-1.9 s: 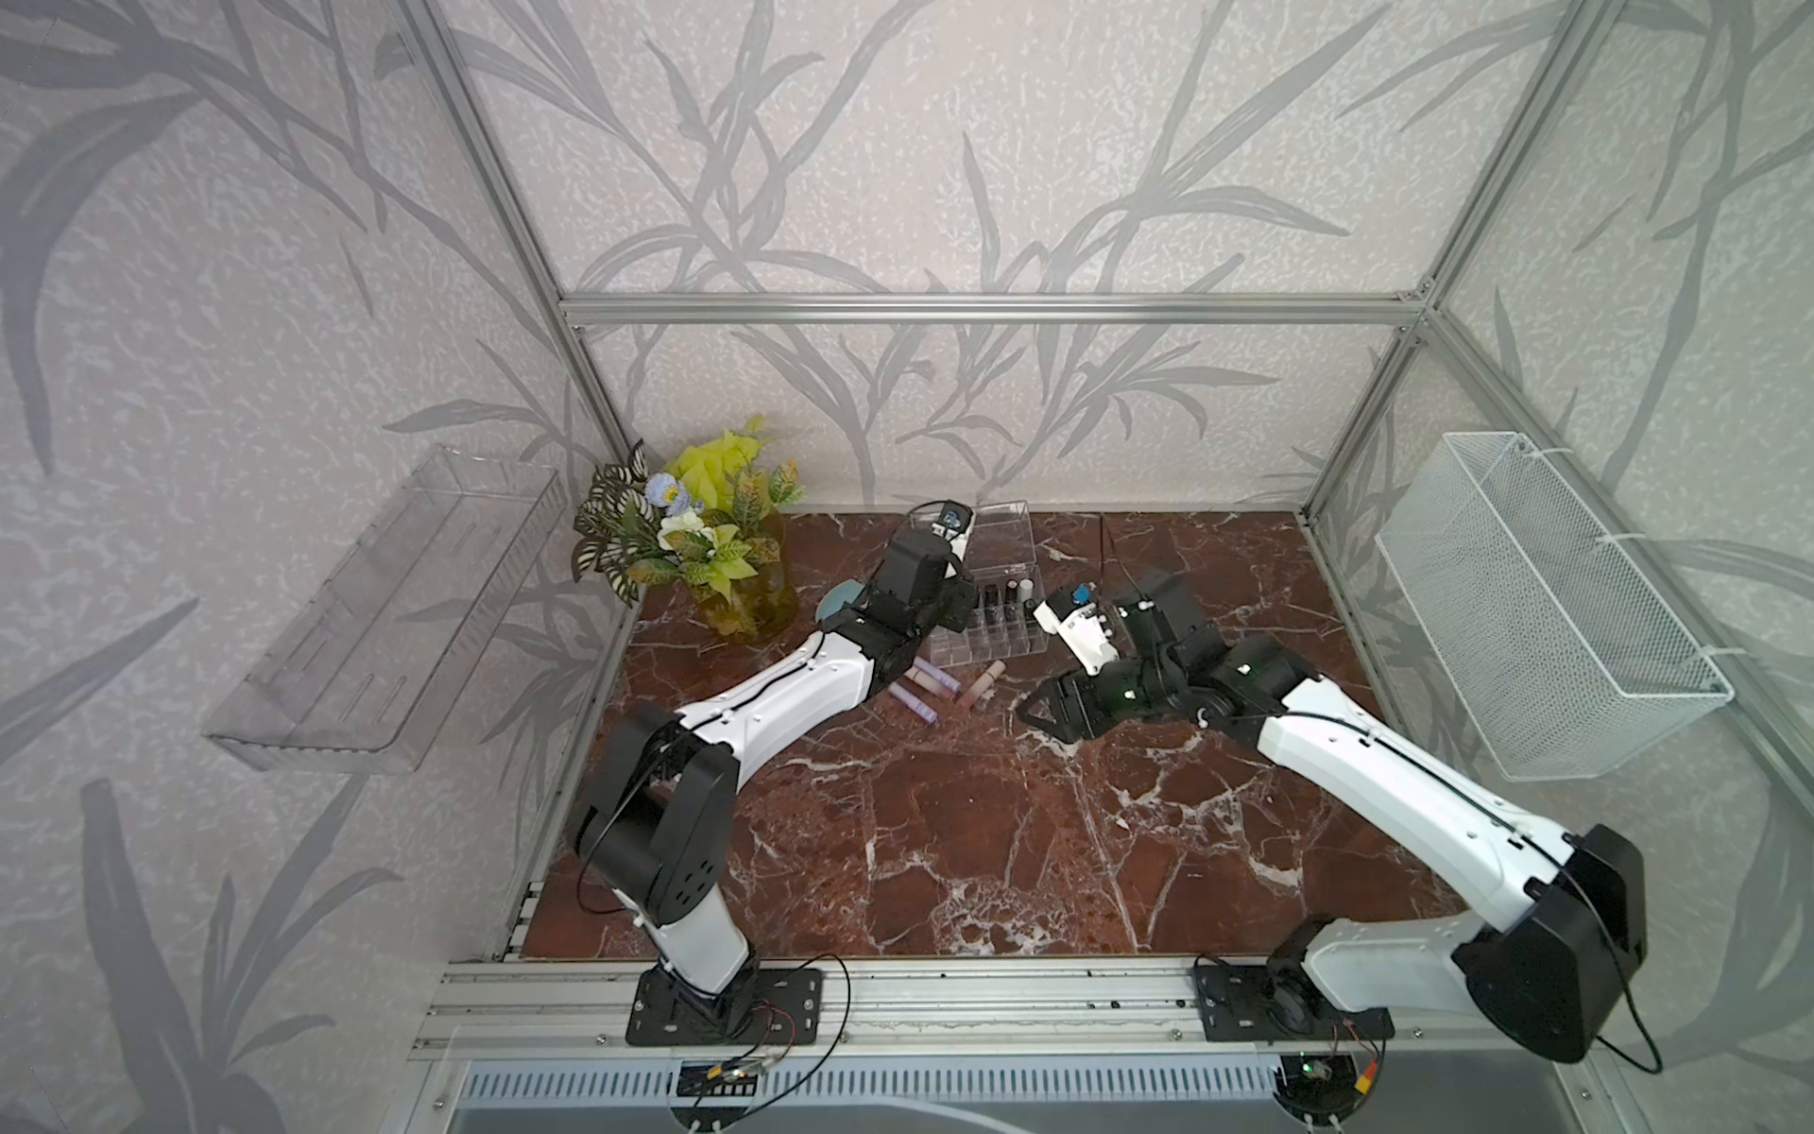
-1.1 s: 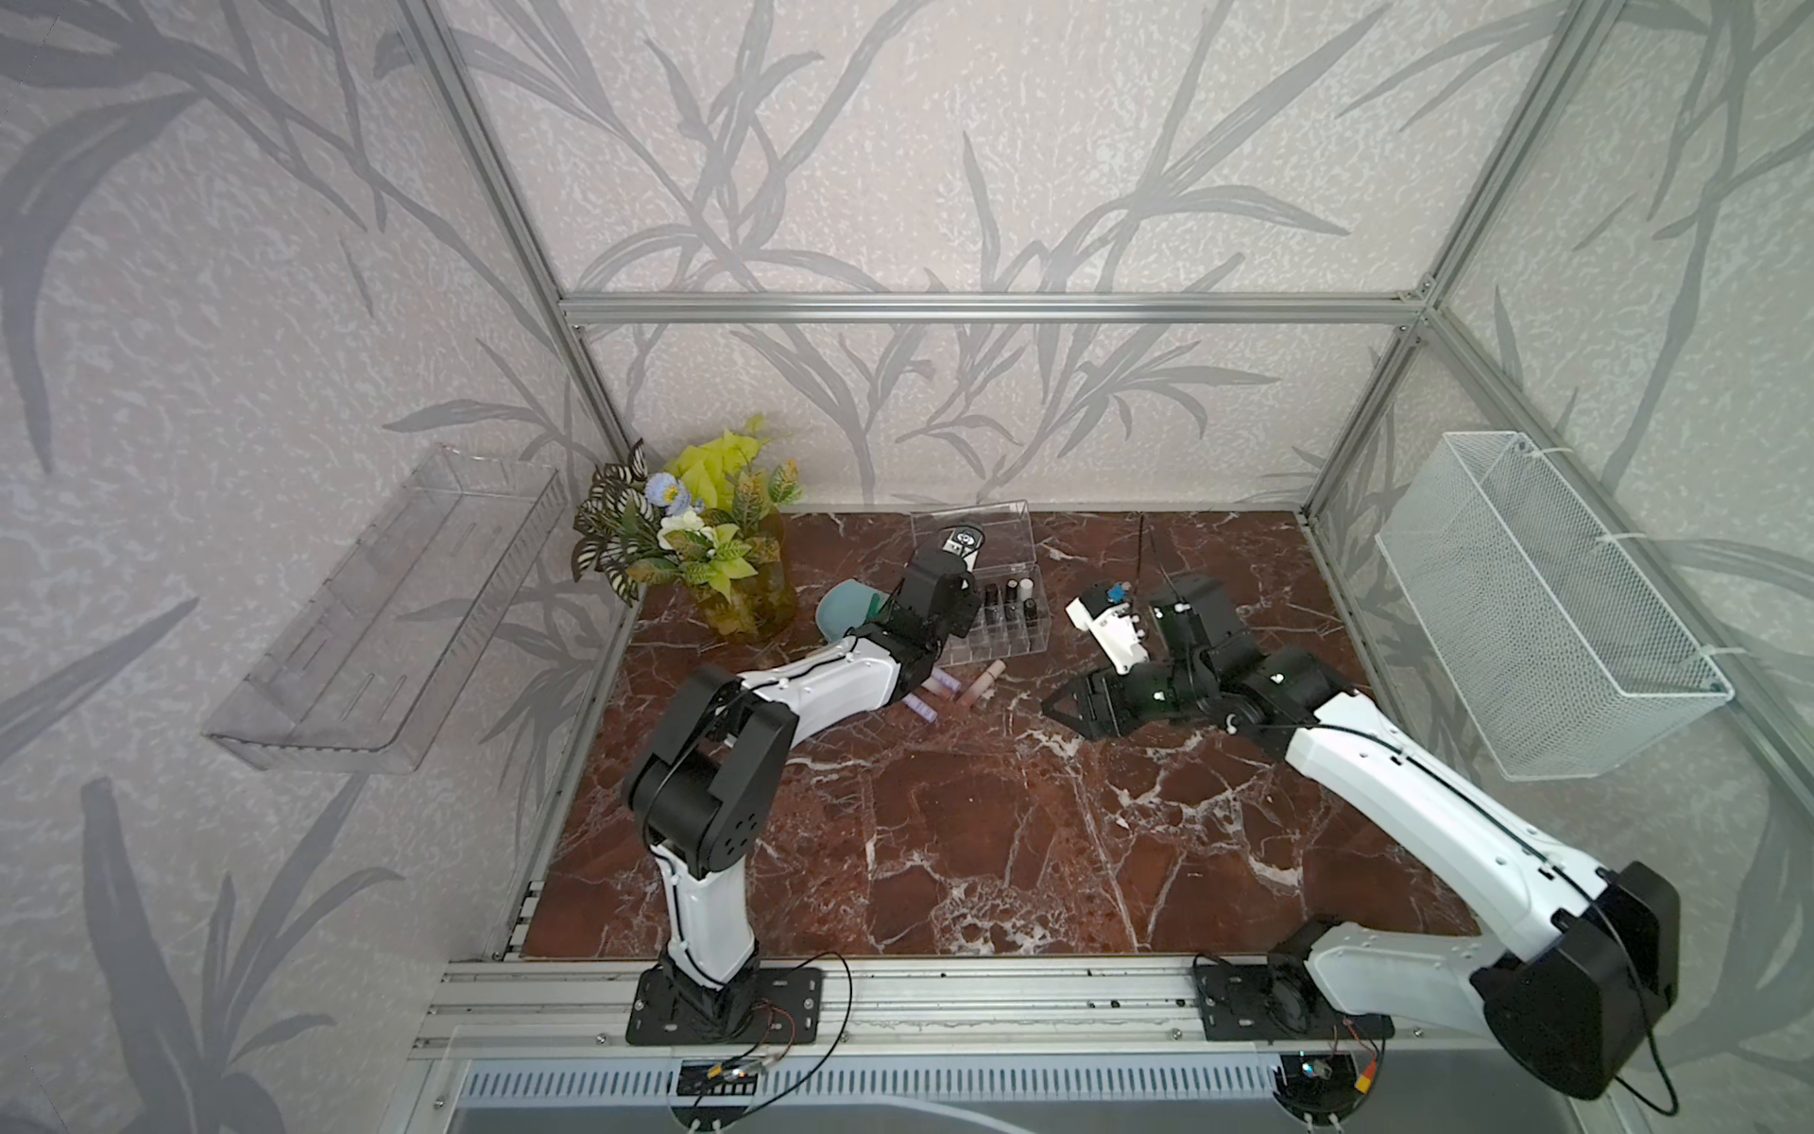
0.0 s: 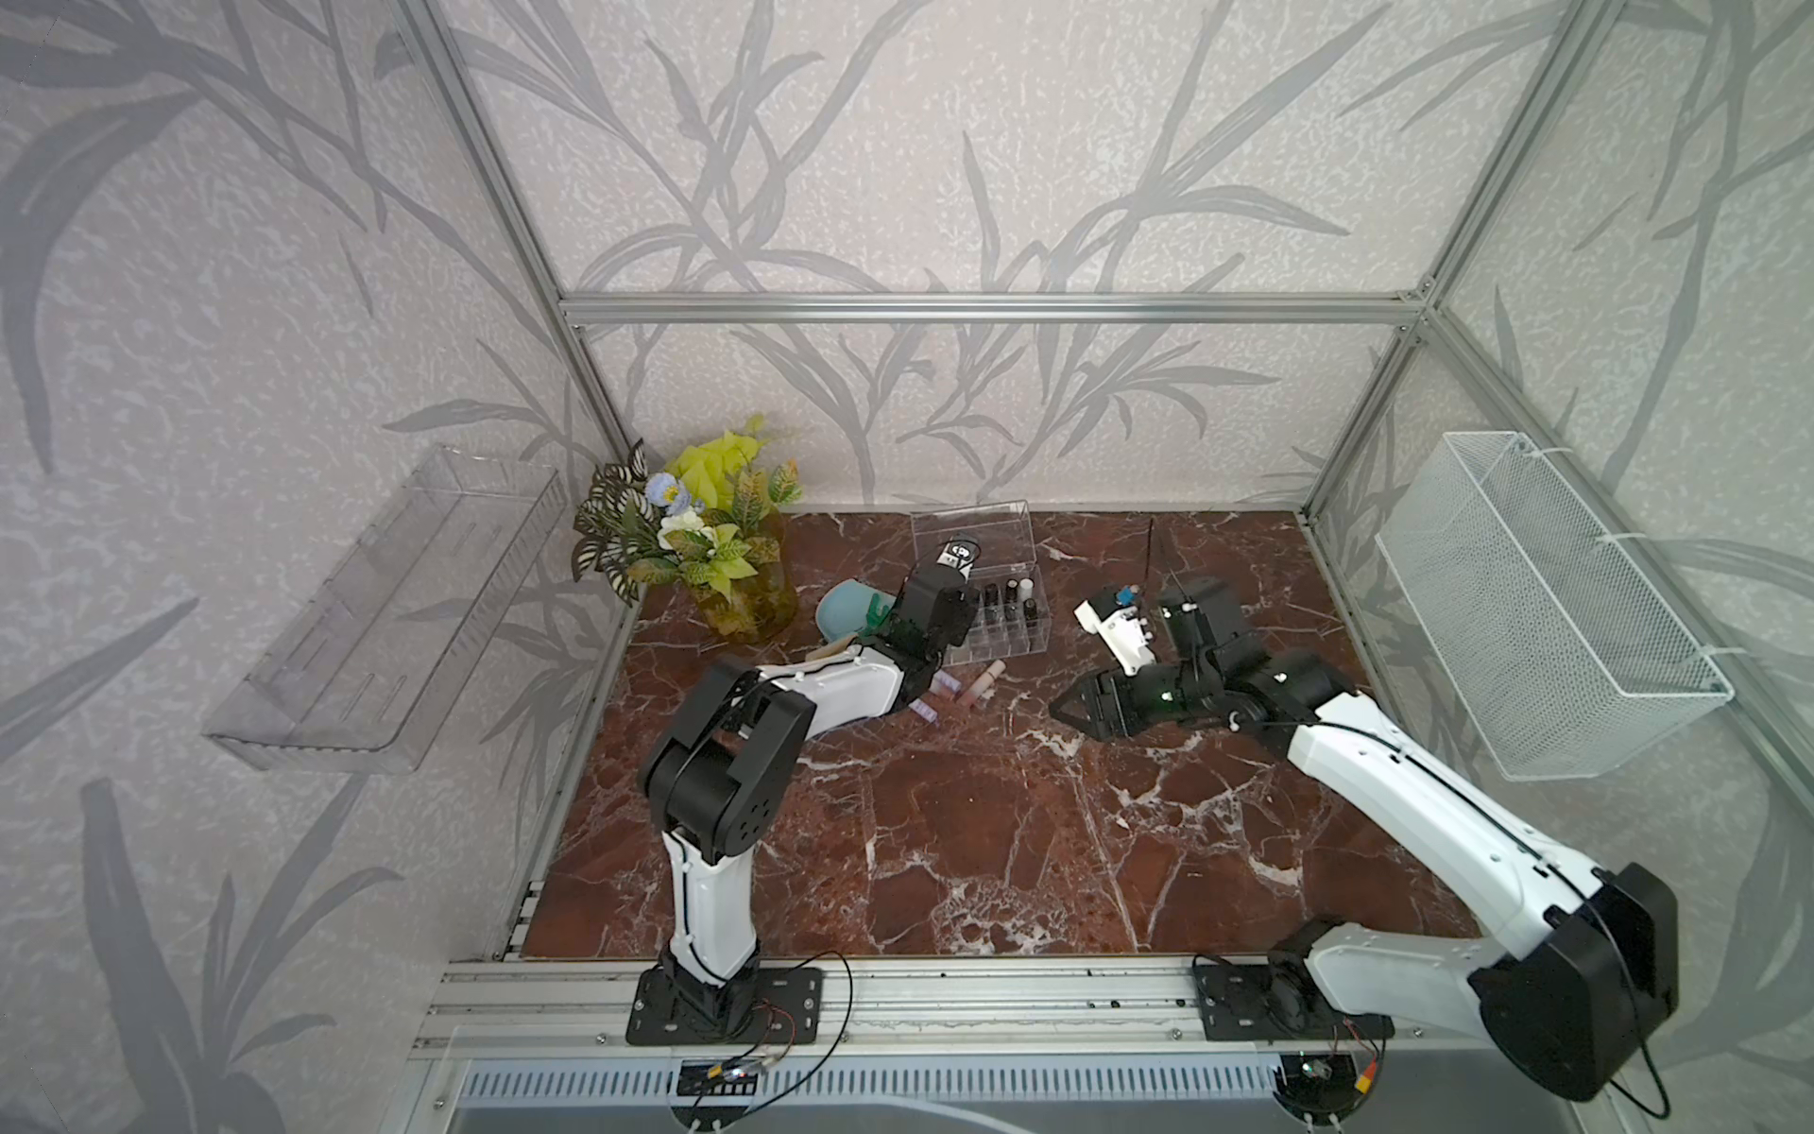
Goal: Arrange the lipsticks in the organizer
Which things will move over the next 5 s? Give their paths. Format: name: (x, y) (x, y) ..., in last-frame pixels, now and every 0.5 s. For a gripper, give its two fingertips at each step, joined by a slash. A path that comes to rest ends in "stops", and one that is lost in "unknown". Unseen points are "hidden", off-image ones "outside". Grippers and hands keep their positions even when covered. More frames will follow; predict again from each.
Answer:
robot's left gripper: (940, 578)/(951, 582) (940, 576)/(951, 581) (939, 583)/(950, 587) (925, 577)/(968, 594) (942, 542)/(983, 557) (962, 657)/(996, 673) (972, 677)/(1003, 689) (973, 690)/(999, 700) (976, 693)/(1002, 703) (986, 697)/(1010, 707) (994, 700)/(1009, 708)
robot's right gripper: (1052, 710)/(1078, 700) (1053, 715)/(1078, 705) (1053, 714)/(1078, 704) (1052, 714)/(1077, 704) (1049, 713)/(1076, 706) (1062, 702)/(1093, 697) (1082, 697)/(1114, 694) (1086, 702)/(1117, 700) stops

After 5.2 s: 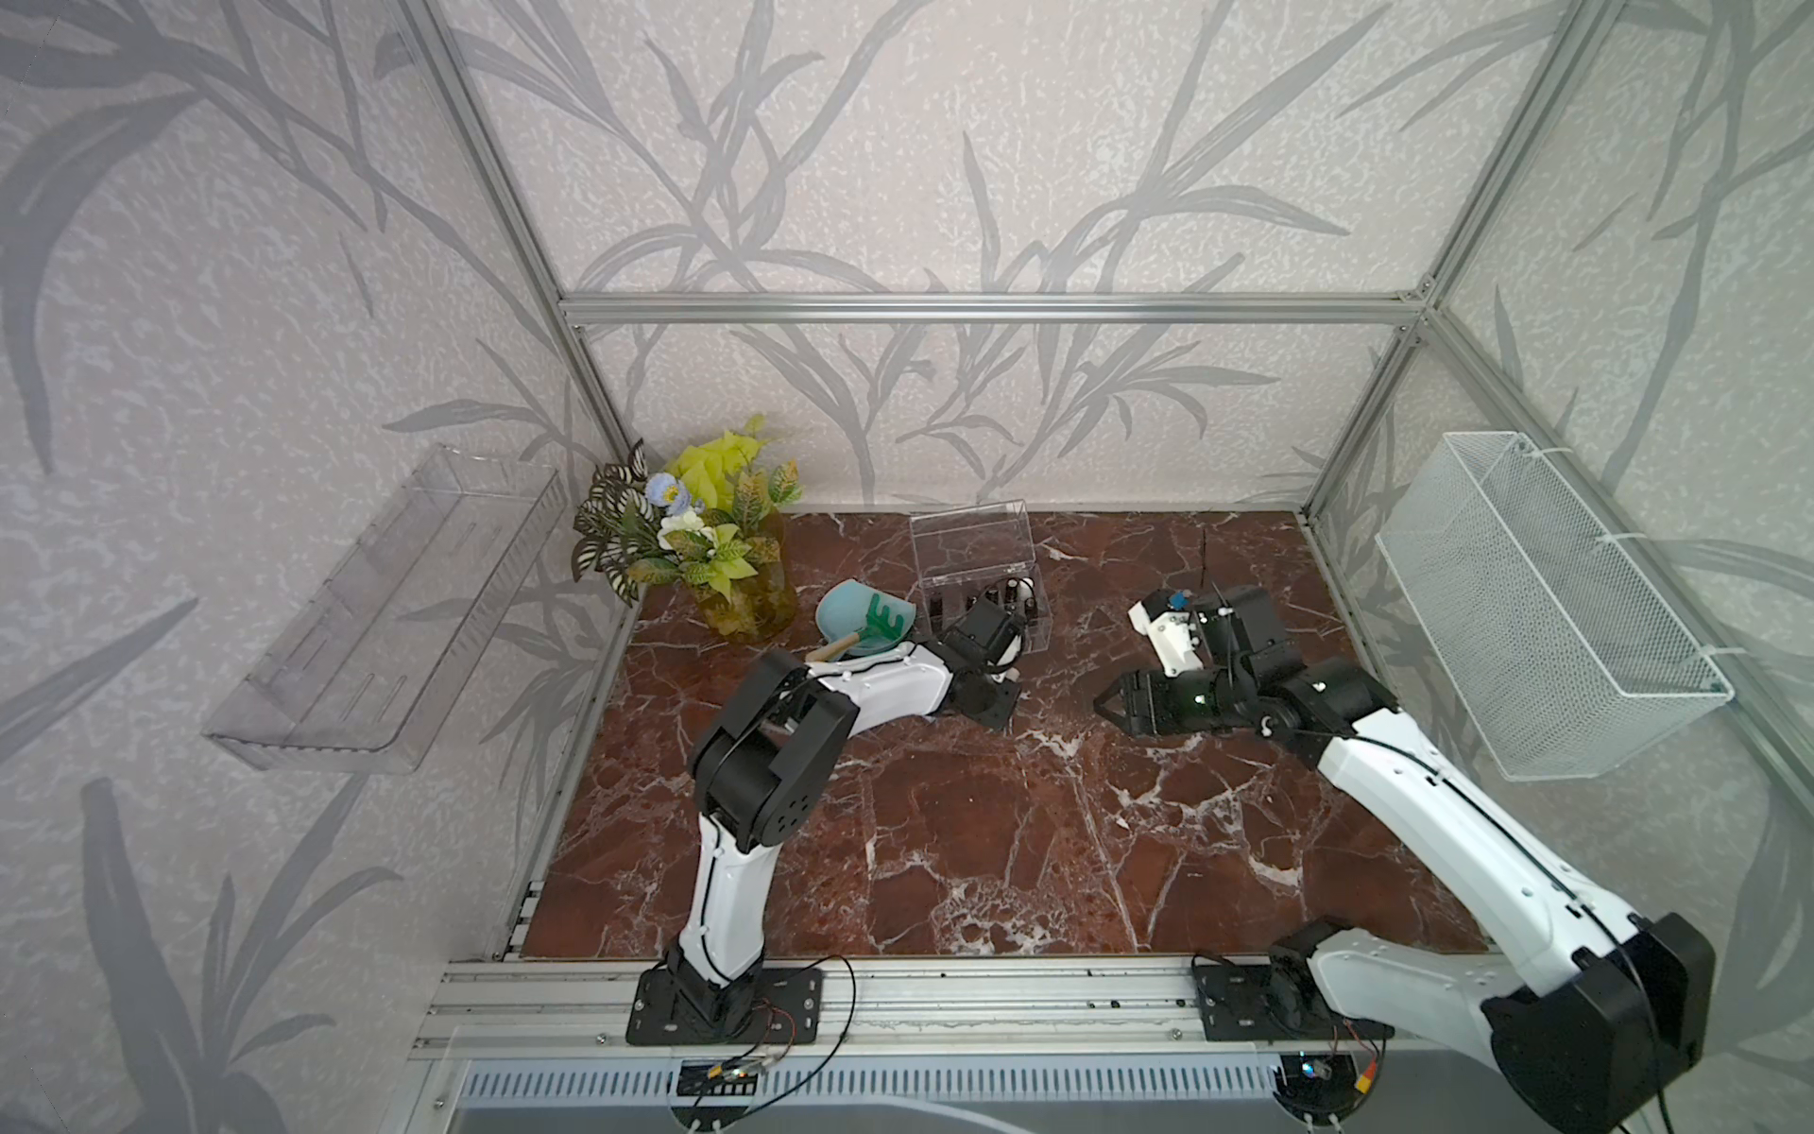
pink lipstick: hidden (1035, 674) (1060, 669) (1061, 669) (1063, 669) (1058, 674) (1028, 636) (988, 600) hidden hidden hidden
robot's left gripper: (995, 702)/(1005, 706) (1036, 673)/(1044, 678) (1051, 684)/(1058, 690) (1052, 683)/(1060, 690) (1054, 679)/(1062, 686) (1029, 654)/(1064, 682) (907, 593)/(949, 603) (872, 605)/(912, 609) (864, 606)/(901, 609) stops
robot's right gripper: (1096, 706)/(1127, 703) (1091, 690)/(1123, 693) (1077, 660)/(1100, 667) (1068, 642)/(1086, 649) (1069, 643)/(1078, 647) (1068, 645)/(1074, 648) (1030, 602)/(1040, 601) (990, 568)/(1001, 565) (955, 563)/(965, 559) stops

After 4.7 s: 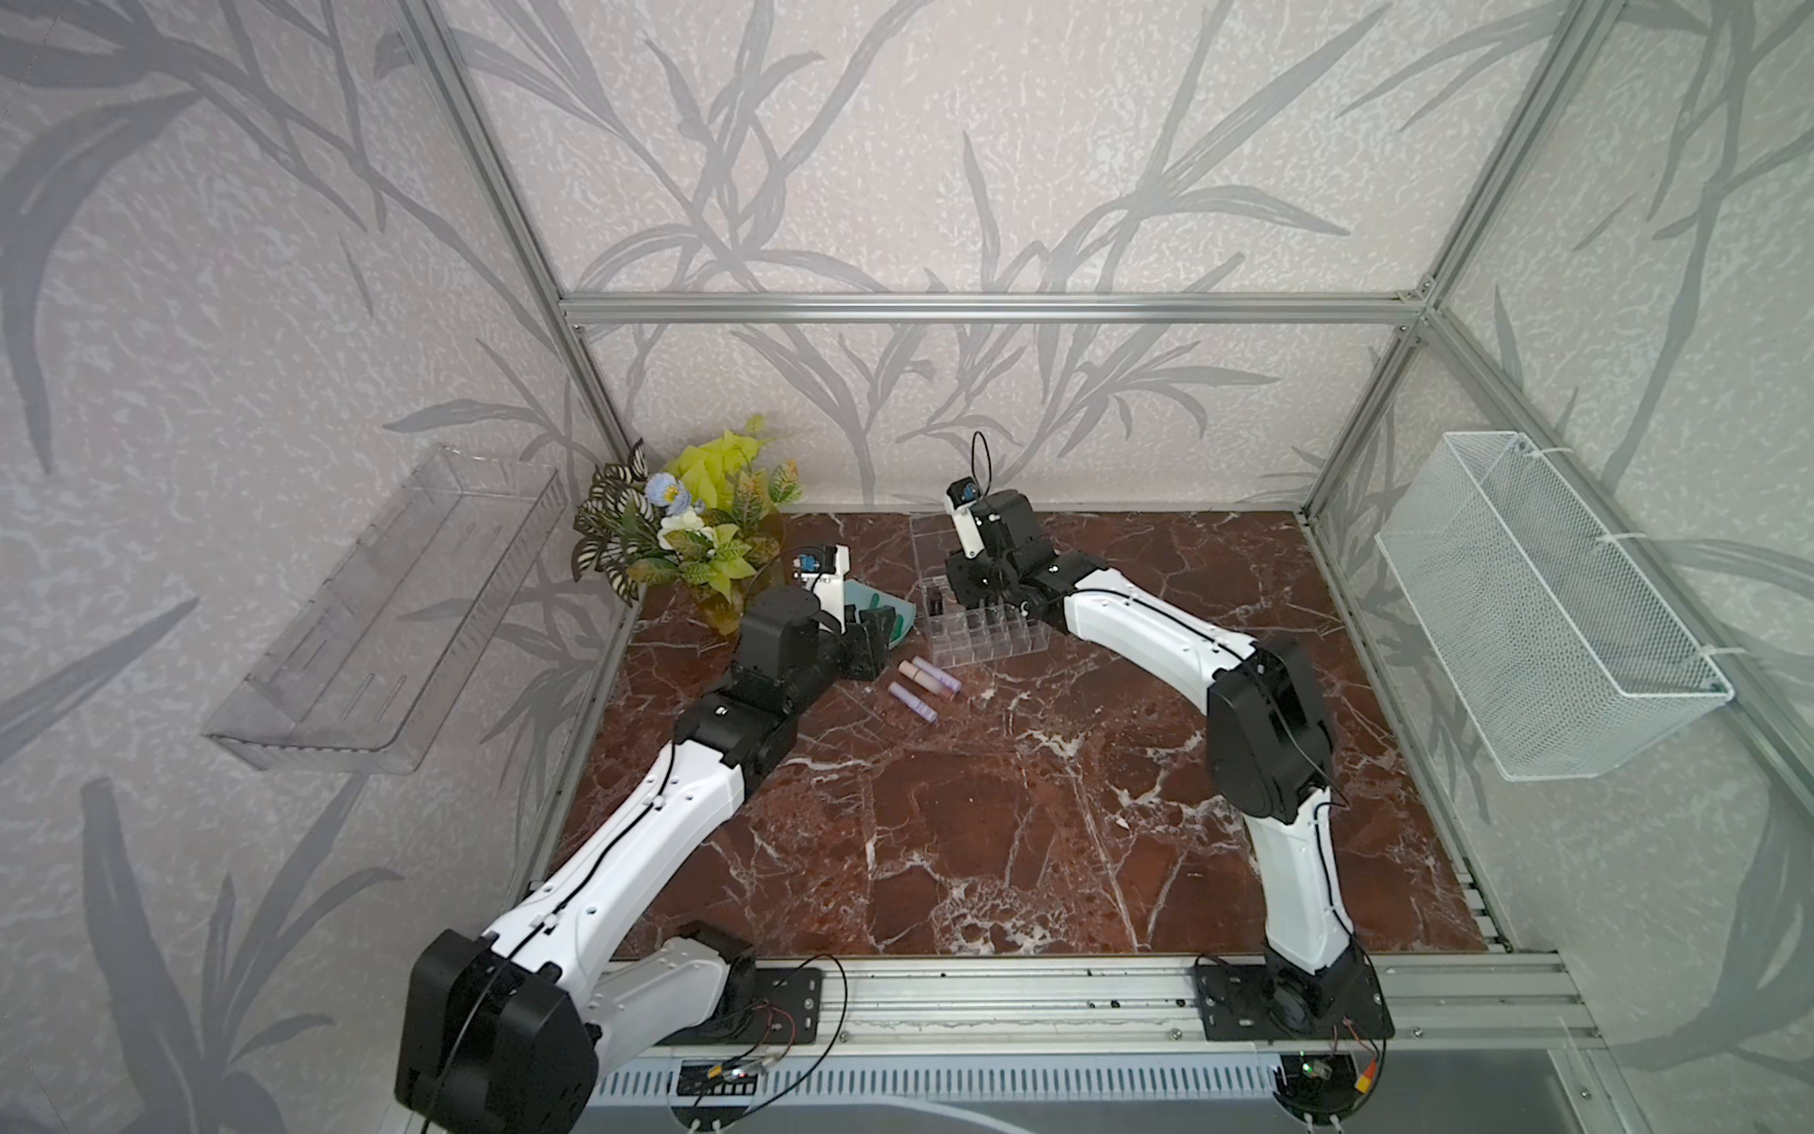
lavender lipstick: (913, 700) (913, 700) (913, 700) (913, 700) (913, 700) (913, 700) (913, 700) hidden hidden hidden (947, 652)
robot's left gripper: (858, 609)/(892, 612) (858, 609)/(892, 611) (861, 611)/(894, 614) (861, 624)/(894, 626) (847, 667)/(878, 664) (836, 685)/(865, 679) (835, 680)/(863, 674) (836, 679)/(864, 673) (837, 679)/(865, 673) (838, 668)/(866, 663) (884, 622)/(922, 623)
robot's right gripper: (949, 562)/(959, 557) (947, 570)/(957, 566) (944, 575)/(962, 567) (937, 591)/(967, 577) (941, 718)/(974, 697) (932, 723)/(965, 703) (908, 710)/(939, 692) (910, 725)/(936, 709) (908, 723)/(931, 709) (918, 724)/(926, 718) (946, 683)/(954, 677)

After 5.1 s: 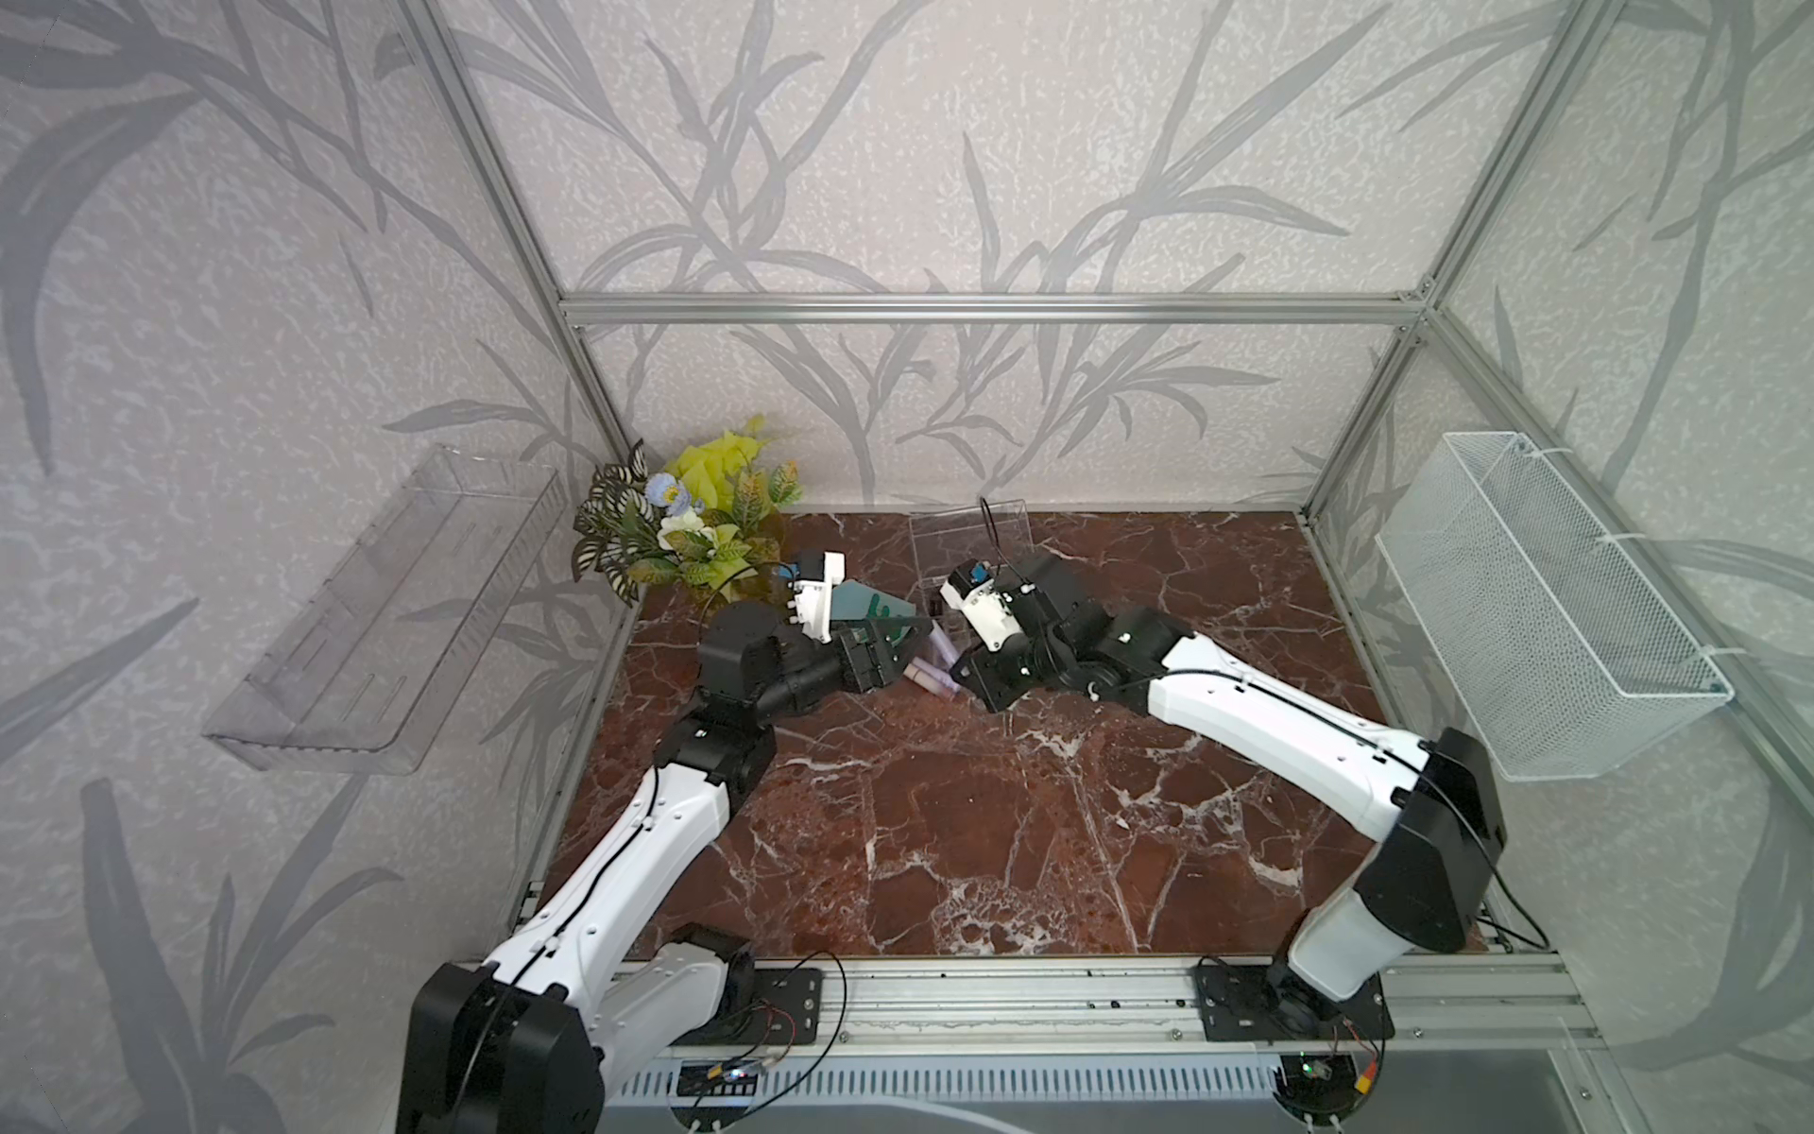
robot's left gripper: (893, 624)/(927, 624) (924, 629)/(937, 628) (931, 635)/(941, 633) (936, 631)/(942, 630) (935, 612)/(939, 612) (980, 575)/(989, 577) (961, 579)/(970, 583) (958, 574)/(968, 578) (951, 587)/(961, 590) (943, 592)/(952, 595) (936, 597)/(945, 599)
robot's right gripper: (952, 676)/(961, 671) (957, 684)/(965, 678) (955, 679)/(962, 673) (953, 682)/(960, 676) (965, 679)/(1002, 655) (1051, 652)/(1098, 640) (1053, 658)/(1099, 647) stops

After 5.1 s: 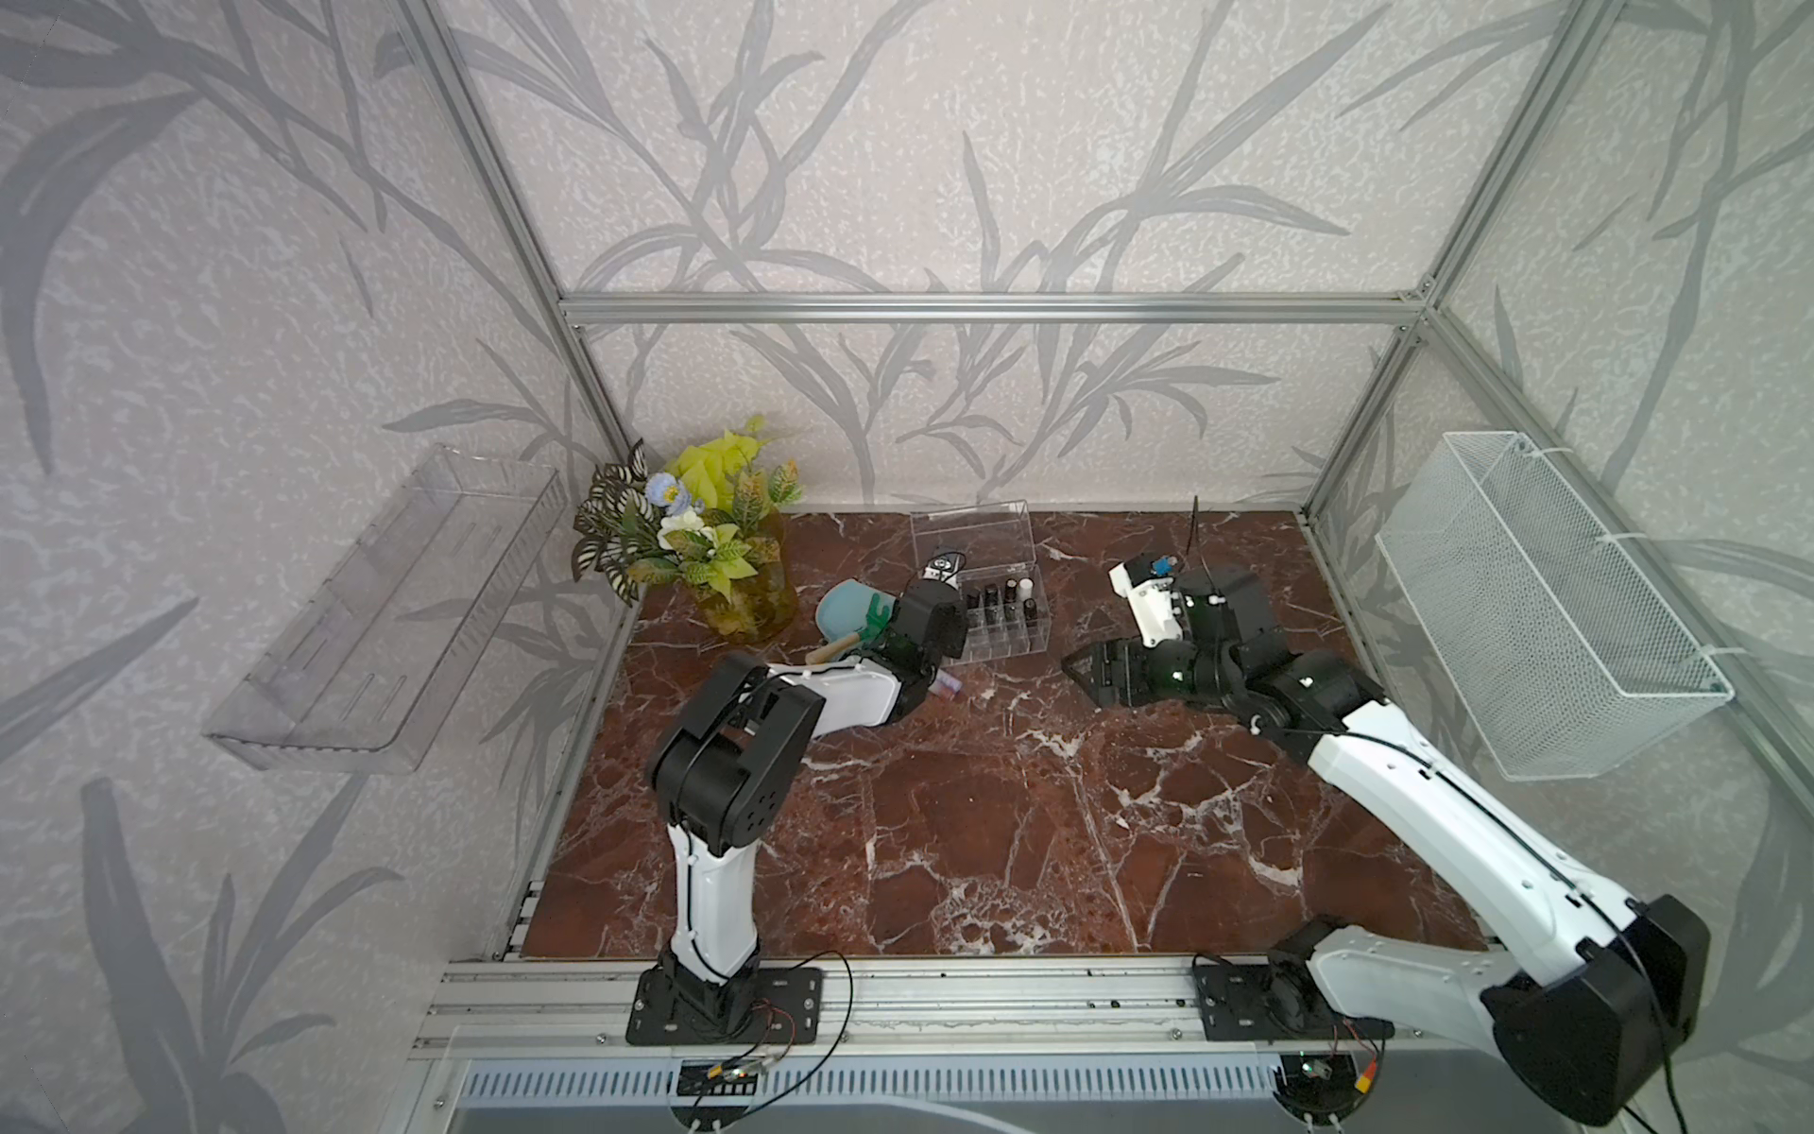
robot's left gripper: (934, 596)/(946, 599) (929, 574)/(963, 582) (866, 528)/(910, 529) (810, 636)/(849, 630) (818, 652)/(855, 646) stops
robot's right gripper: (1064, 664)/(1108, 656) (1057, 669)/(1099, 661) (983, 694)/(1023, 675) (942, 706)/(977, 680) (929, 702)/(962, 678) (924, 708)/(950, 689) (917, 703)/(938, 688) (920, 708)/(939, 694) (923, 712)/(942, 698) (928, 694)/(948, 679) (928, 693)/(948, 679)

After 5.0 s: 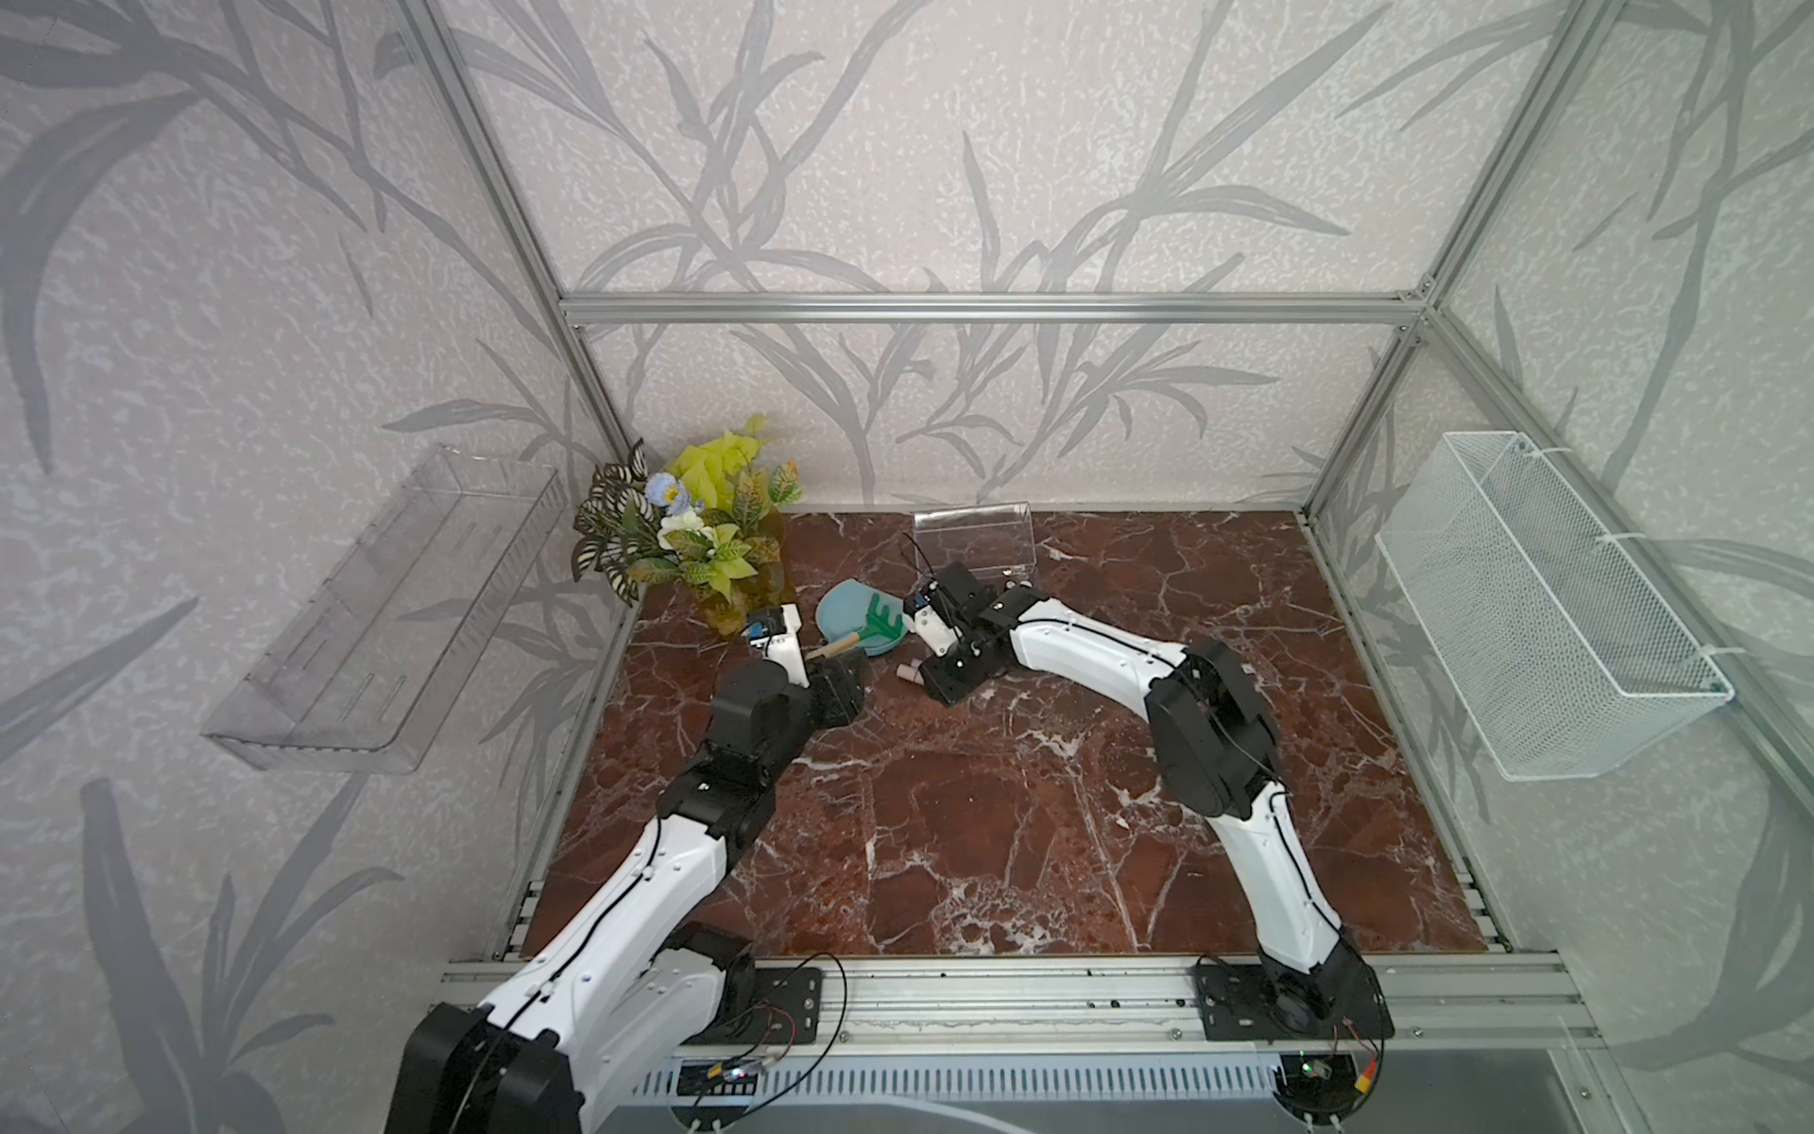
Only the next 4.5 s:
robot's left gripper: (828, 659)/(863, 653) (837, 660)/(871, 653) (836, 659)/(871, 653) (836, 659)/(871, 652) (841, 682)/(877, 677) (863, 658)/(910, 658) (890, 663)/(940, 679) (897, 666)/(940, 687) (908, 679)/(945, 699) (929, 692)/(951, 705)
robot's right gripper: (929, 693)/(949, 679) (926, 696)/(946, 682) (926, 698)/(946, 684) (927, 705)/(947, 691) (936, 705)/(960, 690) (994, 679)/(1024, 665) (1039, 691)/(1069, 679) stops

